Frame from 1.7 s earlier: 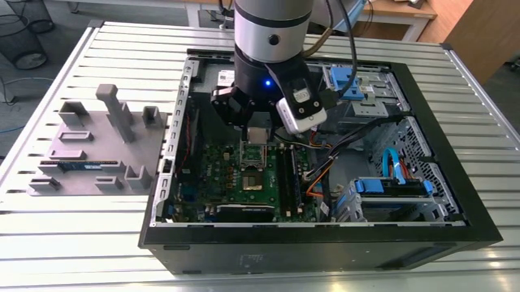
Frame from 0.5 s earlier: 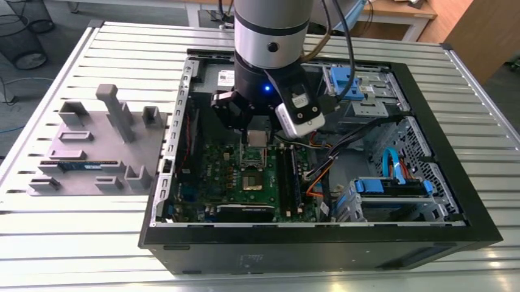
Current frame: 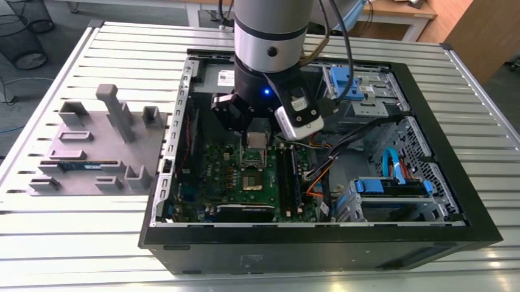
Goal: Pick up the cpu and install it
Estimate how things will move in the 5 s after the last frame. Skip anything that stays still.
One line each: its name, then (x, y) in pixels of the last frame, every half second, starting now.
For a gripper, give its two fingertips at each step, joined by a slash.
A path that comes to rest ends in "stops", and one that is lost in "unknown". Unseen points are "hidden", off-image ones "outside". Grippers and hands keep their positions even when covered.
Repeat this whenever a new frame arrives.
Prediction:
square silver CPU: (257, 140) (256, 141) (256, 141) (256, 141) (256, 144) (256, 147) (255, 151) (255, 155) (255, 157) (255, 159) (255, 162)
gripper: (271, 144)/(249, 145) (270, 145)/(248, 145) (270, 145)/(248, 145) (270, 146)/(248, 146) (270, 148)/(248, 149) (270, 152)/(248, 152) (270, 156)/(248, 156) (269, 159)/(248, 159) (269, 161)/(248, 161) (269, 163)/(248, 163) (269, 165)/(248, 165)

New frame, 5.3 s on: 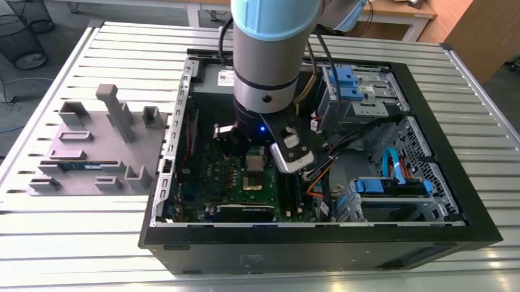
square silver CPU: (254, 163) (254, 166) (254, 169) (254, 172) (253, 175) stops
gripper: (268, 167)/(248, 167) (268, 171)/(248, 171) (268, 175)/(248, 175) (268, 178)/(248, 178) (268, 178)/(248, 179) stops

